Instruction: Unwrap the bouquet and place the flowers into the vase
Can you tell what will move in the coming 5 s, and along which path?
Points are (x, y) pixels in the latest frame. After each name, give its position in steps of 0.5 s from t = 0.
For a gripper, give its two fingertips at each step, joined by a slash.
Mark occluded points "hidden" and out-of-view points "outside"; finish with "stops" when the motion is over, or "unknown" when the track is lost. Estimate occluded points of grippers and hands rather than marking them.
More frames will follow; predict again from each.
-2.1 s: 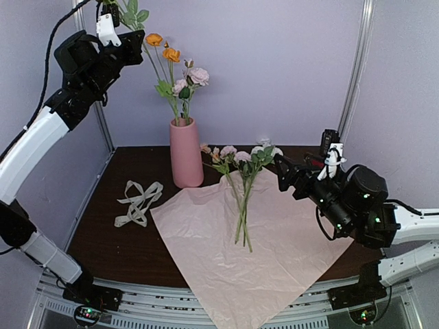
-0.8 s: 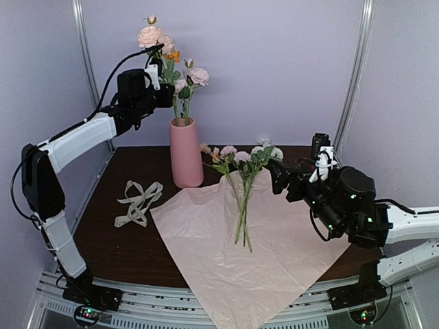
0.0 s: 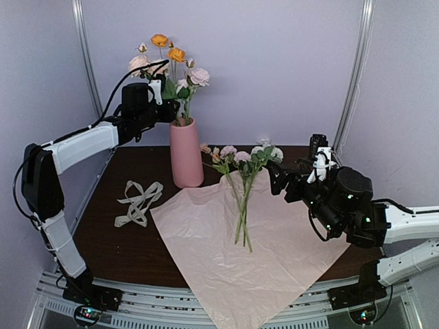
peach poppy stem: (228, 188) (228, 188) (228, 188) (228, 188) (228, 187) (228, 187) (229, 186) (240, 176) (249, 162) (248, 132) (247, 102)
robot's left gripper: (170, 105)/(180, 105) (145, 97)/(169, 95) (119, 124)/(142, 125) (141, 157)/(159, 166) (144, 159)/(162, 168) (146, 159)/(163, 168) (146, 159)/(163, 167) (146, 161)/(163, 169) (150, 163)/(165, 170) (191, 145)/(204, 156) (216, 103)/(231, 111)
robot's right gripper: (269, 162)/(298, 161) (269, 157)/(299, 155) (251, 156)/(282, 153) (241, 197)/(254, 196) (239, 219)/(247, 218) (240, 220)/(244, 219) (243, 219)/(243, 219) (247, 197)/(247, 197) (267, 192)/(267, 192) (280, 156)/(280, 156) (281, 161)/(281, 161)

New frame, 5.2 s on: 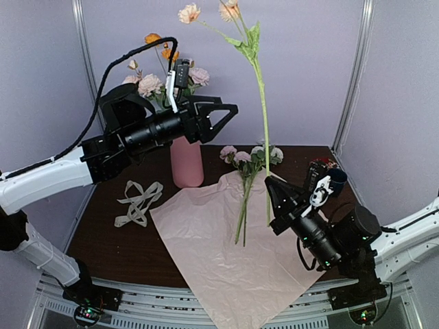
peach poppy stem: (247, 89) (240, 95) (236, 95) (235, 94) (216, 87) (171, 58) (150, 32) (162, 50) (169, 79) (172, 96) (174, 99)
robot's left gripper: (220, 101)/(237, 108) (237, 99)/(250, 106) (239, 91)/(243, 91) (243, 94)/(244, 94) (244, 98)/(244, 98) (168, 54)/(169, 54) (159, 32)/(160, 32) (166, 44)/(166, 44) (179, 84)/(180, 84) (181, 110)/(185, 111) (167, 109)/(190, 111)
robot's right gripper: (268, 179)/(268, 179) (259, 192)/(259, 192) (260, 191)/(260, 191) (259, 193)/(259, 192) (252, 198)/(264, 191) (287, 156)/(312, 152) (288, 166)/(311, 164) (285, 168)/(308, 166) (281, 171)/(304, 167) (278, 173)/(302, 169) (275, 169)/(299, 165)

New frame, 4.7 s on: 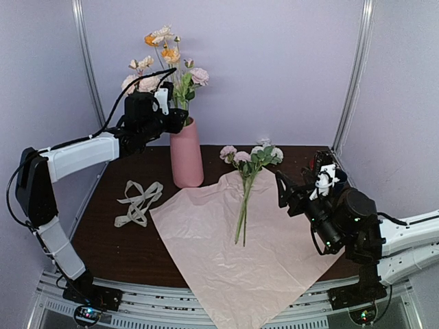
white rose stem: (257, 180) (257, 180) (257, 180) (257, 180) (257, 180) (261, 178) (254, 190) (249, 198) (247, 200) (247, 182) (244, 155)
long stem with small white flowers: (252, 185) (252, 185) (252, 185) (252, 185) (252, 185) (257, 185) (247, 196) (241, 202) stops
robot's left gripper: (179, 113)/(188, 113) (145, 106)/(169, 106) (127, 147)/(150, 150) (131, 162)/(153, 166) (132, 161)/(154, 165) (133, 162)/(155, 166) (140, 164)/(160, 168) (149, 167)/(168, 169) (151, 168)/(169, 170) (155, 168)/(172, 170) (207, 139)/(223, 145)
robot's right gripper: (277, 174)/(301, 170) (264, 148)/(288, 148) (240, 195)/(254, 196) (245, 197)/(255, 200) (243, 199)/(249, 201) (253, 200)/(254, 200) (259, 194)/(260, 195) (259, 202)/(267, 203) (246, 216)/(255, 217) (249, 219)/(249, 219) (241, 186)/(241, 186)

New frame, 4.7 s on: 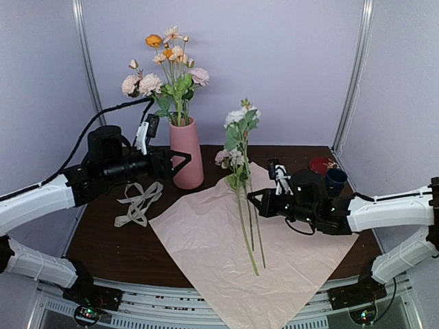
white rose stem: (248, 166) (241, 145) (235, 124) (199, 81) (163, 42) (169, 61) (176, 98) (173, 106) (170, 113) (171, 113) (175, 114)
pink rose stem: (240, 187) (240, 187) (240, 187) (240, 187) (240, 187) (240, 187) (240, 187) (240, 187) (240, 187) (252, 165) (274, 127)
long stem with small white flowers: (240, 203) (240, 203) (240, 203) (240, 203) (240, 203) (240, 203) (240, 203) (240, 203) (240, 203) (242, 184) (250, 151)
robot's left gripper: (174, 153)/(190, 158) (220, 141)/(234, 145) (234, 142)/(235, 142) (160, 32)/(161, 32) (166, 45)/(167, 45) (170, 62)/(171, 62) (167, 99)/(188, 102) (131, 82)/(155, 83) (118, 116)/(140, 118) (97, 101)/(118, 102) (181, 118)/(195, 130)
robot's right gripper: (249, 196)/(249, 196) (235, 188)/(236, 188) (228, 188)/(234, 185) (260, 148)/(280, 146) (268, 156)/(287, 155) (263, 162)/(282, 161) (244, 178)/(263, 176) (240, 196)/(254, 195) (245, 204)/(254, 204) (254, 193)/(254, 193) (282, 153)/(283, 154)

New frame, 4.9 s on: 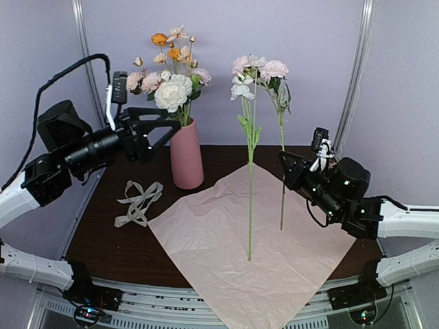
pink rose stem: (274, 125) (279, 140) (283, 148) (276, 128) (272, 129) (270, 112) (199, 78) (118, 50) (106, 45) (121, 46) (133, 62)
long stem with small white flowers: (250, 147) (256, 179) (257, 201) (241, 191) (239, 214) stops
robot's left gripper: (165, 111)/(178, 122) (214, 118)/(232, 130) (215, 120)/(235, 130) (248, 123)/(268, 135) (278, 133)/(295, 140) (289, 133)/(290, 134) (206, 66)/(208, 67) (132, 57)/(134, 57) (116, 48)/(118, 48) (136, 47)/(137, 47) (148, 63)/(149, 63)
robot's right gripper: (280, 154)/(281, 154) (277, 164)/(278, 164) (296, 166)/(297, 166) (286, 162)/(287, 162) (282, 167)/(283, 167) (275, 172)/(285, 168) (275, 169)/(301, 161) (270, 172)/(298, 165) (269, 167)/(298, 161) (272, 162)/(301, 158) (266, 165)/(294, 161)

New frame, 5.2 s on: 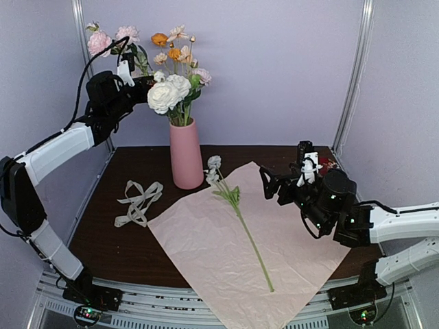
pink rose stem: (141, 77) (146, 105) (139, 108) (138, 109) stops
long stem with small white flowers: (239, 215) (239, 215) (239, 215) (240, 205) (240, 195) (241, 184) (279, 111) (278, 53) (261, 45) (242, 47) (224, 64)
robot's left gripper: (155, 79)/(156, 79) (154, 104)/(169, 102) (124, 96)/(146, 93) (102, 130)/(125, 127) (100, 147)/(123, 145) (99, 147)/(122, 144) (99, 148)/(122, 144) (103, 151)/(126, 148) (106, 156)/(128, 153) (107, 160)/(130, 159) (110, 164)/(133, 163)
robot's right gripper: (261, 169)/(289, 165) (241, 181)/(268, 176) (233, 194)/(251, 190) (227, 200)/(240, 197) (233, 206)/(237, 205) (240, 167)/(241, 167) (287, 92)/(287, 92) (283, 42)/(284, 42) (261, 36)/(262, 36) (250, 37)/(251, 37) (226, 57)/(226, 57)

